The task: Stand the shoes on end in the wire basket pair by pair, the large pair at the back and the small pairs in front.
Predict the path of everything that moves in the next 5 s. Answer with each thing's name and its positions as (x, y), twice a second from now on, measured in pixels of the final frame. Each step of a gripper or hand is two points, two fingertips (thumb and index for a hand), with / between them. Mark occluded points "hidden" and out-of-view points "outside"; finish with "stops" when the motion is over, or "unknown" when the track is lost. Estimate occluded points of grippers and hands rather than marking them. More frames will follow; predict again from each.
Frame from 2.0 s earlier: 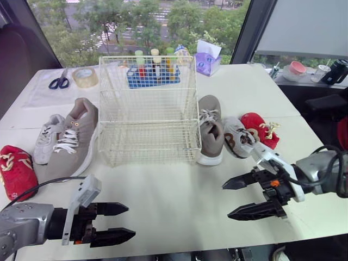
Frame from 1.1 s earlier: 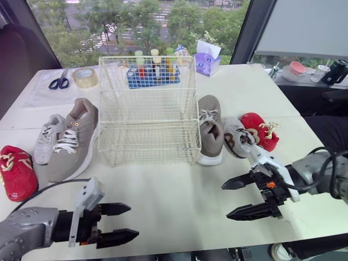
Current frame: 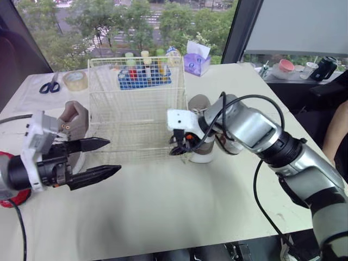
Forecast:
white wire basket: (138, 113) (133, 112) (130, 112) (133, 112) (126, 114) (127, 115) (129, 112) (128, 113) (129, 113) (125, 114) (129, 112)
large taupe sneaker: (201, 129) (197, 129) (197, 129) (200, 130) (194, 129) (194, 130) (232, 91) (193, 42) (170, 41) (160, 35) (73, 3)
small white sneaker: (231, 135) (227, 134) (227, 135) (231, 136) (223, 135) (223, 136) (237, 131) (234, 132) (235, 132) (230, 130) (234, 131)
small white sneaker: (41, 144) (40, 145) (40, 144) (43, 142) (37, 146) (38, 146) (42, 143) (38, 141) (38, 141) (32, 144) (36, 143)
small red sneaker: (251, 129) (250, 128) (249, 129) (251, 131) (243, 129) (244, 130) (263, 127) (261, 127) (262, 128) (257, 126) (260, 126)
left gripper: (110, 142)/(122, 166) (126, 142)/(136, 165) (131, 140)/(140, 161) (139, 139)/(149, 159) (149, 174)/(164, 193) (146, 170)/(162, 190) (134, 130)/(141, 145) (107, 26)/(111, 25) (129, 32)/(136, 27) (120, 26)/(125, 21) (58, 3)/(53, 0)
right gripper: (170, 140)/(169, 154) (167, 145)/(166, 150) (171, 118)/(165, 128) (191, 62)/(174, 79) (217, 121)/(200, 127) (200, 130)/(196, 134) (239, 97)/(231, 106) (228, 42)/(222, 53) (207, 52)/(203, 64) (213, 19)/(198, 49) (224, 0)/(226, 0)

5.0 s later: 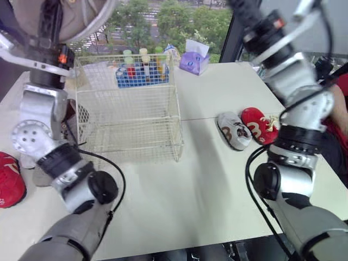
large taupe sneaker: (73, 3) (125, 11) (146, 16) (156, 9) (153, 26) (147, 53) (149, 73) (152, 73) (157, 73) stops
large taupe sneaker: (59, 145) (58, 144) (58, 144) (55, 146) (55, 146) (55, 145) (55, 146) (58, 144) (63, 141) (61, 142) (59, 104)
left gripper: (58, 3)/(53, 0) (102, 24)/(99, 16) (122, 35)/(122, 28) (123, 86)/(139, 89) (120, 122)/(141, 130) (113, 130)/(135, 138) (86, 109)/(109, 114) (47, 86)/(70, 88) (52, 100)/(69, 106) (65, 108)/(78, 116) (47, 75)/(62, 78)
right gripper: (224, 0)/(226, 0) (173, 0)/(166, 0) (170, 0)/(165, 0) (179, 0)/(173, 0) (168, 22)/(160, 30) (163, 40)/(152, 61) (188, 50)/(179, 76) (204, 85)/(205, 115) (191, 126)/(200, 162) (189, 118)/(192, 153) (196, 107)/(197, 141)

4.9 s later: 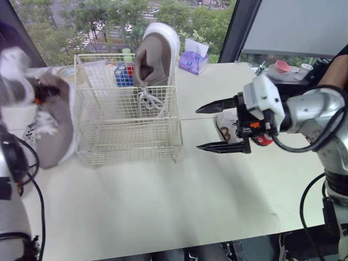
large taupe sneaker: (55, 120) (74, 40) (88, 22) (98, 46) (108, 69) (113, 70) (113, 72) (113, 72) (109, 70) (114, 70) (109, 70)
small white sneaker: (232, 130) (234, 131) (235, 132) (235, 132) (235, 133) (234, 132) (233, 132) (233, 131) (252, 34) (182, 19) (167, 17)
small white sneaker: (37, 139) (39, 139) (40, 139) (41, 139) (41, 139) (40, 140) (43, 142) (43, 142) (42, 142) (43, 140) (40, 142)
left gripper: (46, 87)/(60, 91) (54, 25)/(70, 26) (66, 15)/(82, 13) (82, 41)/(96, 34) (97, 66)/(111, 55) (98, 117)/(121, 126) (158, 162)/(176, 178) (160, 160)/(178, 177) (102, 68)/(109, 66) (111, 8)/(115, 0) (114, 11)/(115, 1)
right gripper: (195, 112)/(196, 147) (199, 87)/(198, 119) (201, 78)/(199, 108) (202, 81)/(199, 109) (204, 83)/(200, 110) (234, 89)/(216, 102) (250, 123)/(230, 128) (243, 130)/(226, 135) (266, 46)/(251, 57) (209, 7)/(188, 37) (215, 2)/(190, 28)
hand on the right: outside (287, 114)/(290, 121) (289, 117)/(293, 124) (294, 122)/(298, 130) (299, 128)/(303, 136) outside (320, 153)/(325, 162) (314, 145)/(319, 157) outside outside outside

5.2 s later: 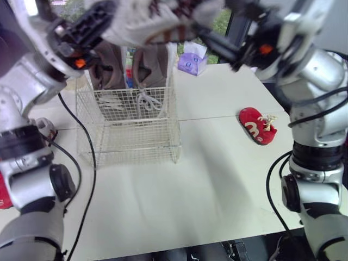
large taupe sneaker: (107, 71) (107, 71) (107, 71) (105, 71) (104, 70) (104, 70) (104, 70) (105, 70) (110, 69) (113, 68) (114, 68)
small white sneaker: (160, 16) (160, 19) (159, 21) (156, 20) (152, 35) (152, 80) (154, 108) (157, 111) (159, 111) (162, 110) (162, 110)
small white sneaker: (38, 144) (38, 144) (38, 144) (36, 145) (35, 145) (34, 145) (34, 145) (34, 145) (37, 144) (36, 137) (31, 123)
left gripper: (115, 12)/(115, 2) (125, 28)/(126, 19) (132, 38)/(134, 31) (136, 60)/(140, 54) (132, 104)/(141, 103) (116, 133)/(131, 140) (107, 151)/(124, 163) (73, 137)/(88, 145) (28, 116)/(40, 117) (34, 112)/(46, 113) (28, 106)/(41, 106)
right gripper: (217, 0)/(191, 24) (205, 3)/(202, 9) (196, 3)/(204, 0) (193, 0)/(195, 0) (185, 17)/(186, 21) (168, 59)/(167, 74) (166, 78)/(165, 104) (184, 84)/(190, 118) (192, 115)/(203, 151) (192, 122)/(200, 156) (196, 117)/(201, 150)
hand on the right: outside outside (302, 131)/(304, 140) (309, 142)/(314, 153) (310, 141)/(316, 154) (311, 140)/(316, 153) (311, 139)/(316, 152) (312, 139)/(316, 151) outside outside outside

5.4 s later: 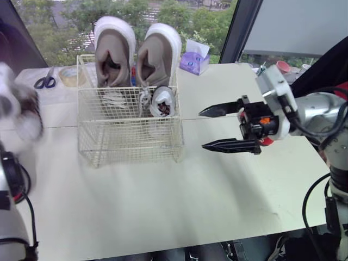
white wire basket: (129, 112) (135, 111) (136, 111) (136, 111) (134, 111) (134, 112) (134, 112) (135, 112) (133, 113) (130, 113) (128, 114)
large taupe sneaker: (115, 68) (120, 70) (122, 70) (122, 70) (120, 70) (119, 70) (118, 70) (119, 71) (118, 71) (114, 72) (111, 72)
small white sneaker: (26, 111) (61, 44) (97, 82) (110, 104) (113, 110) (111, 112) (108, 114) (108, 114) (106, 115) (103, 116) (101, 116)
small red sneaker: (259, 127) (261, 128) (263, 128) (262, 128) (261, 127) (260, 127) (260, 127) (262, 127) (261, 126) (258, 123) (291, 24)
left gripper: (23, 101)/(37, 99) (27, 8)/(42, 5) (88, 75)/(107, 73) (108, 99)/(121, 98) (98, 102)/(127, 111) (123, 130)/(148, 146) (156, 164)/(172, 187) (171, 180)/(184, 206) (167, 180)/(181, 204) (158, 174)/(171, 196) (115, 37)/(103, 39)
right gripper: (198, 114)/(201, 146) (200, 128)/(207, 153) (206, 130)/(209, 156) (209, 135)/(212, 162) (208, 138)/(210, 162) (240, 127)/(232, 144) (279, 114)/(261, 122) (298, 119)/(274, 122) (278, 130)/(258, 133) (269, 130)/(251, 133) (295, 26)/(265, 26)
hand on the left: outside outside outside outside outside outside outside outside (327, 109)/(333, 118) (307, 108)/(315, 115) (290, 109)/(299, 114)
hand on the right: outside outside outside outside outside outside outside outside outside (331, 120)/(318, 122) (323, 116)/(308, 121)

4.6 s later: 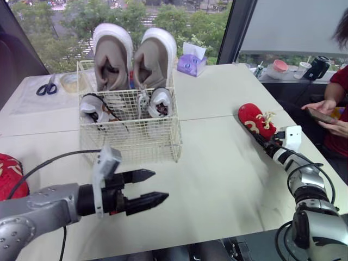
small red sneaker: (257, 122) (299, 0) (228, 14) (168, 21) (153, 3) (171, 13) (174, 42) (171, 74) (168, 100) (166, 115) (164, 130)
left gripper: (156, 173)/(169, 194) (104, 3)/(87, 0) (126, 6)/(121, 1) (139, 7)/(144, 1) (124, 1)/(124, 0) (147, 9)/(150, 1) (143, 57)/(152, 55) (131, 115)/(146, 123) (116, 149)/(134, 161) (96, 147)/(116, 156) (77, 145)/(97, 151)
right gripper: (268, 129)/(251, 132) (302, 0)/(269, 0) (250, 7)/(228, 31) (208, 10)/(198, 47) (203, 3)/(217, 8) (217, 0)/(232, 0) (206, 23)/(211, 27) (188, 51)/(181, 61) (179, 71)/(169, 87) (184, 75)/(181, 102) (189, 80)/(193, 116)
hand on the left: (302, 108)/(310, 115) (288, 109)/(296, 114) (288, 109)/(296, 114) (290, 111)/(295, 115) (301, 120)/(293, 117) (295, 110)/(287, 102) (295, 107)/(286, 98) (298, 105)/(287, 97) (300, 104)/(288, 97) outside outside
hand on the right: (331, 120)/(318, 122) (321, 115)/(305, 121) outside outside (317, 135)/(314, 144) (319, 142)/(315, 145) outside outside outside outside outside

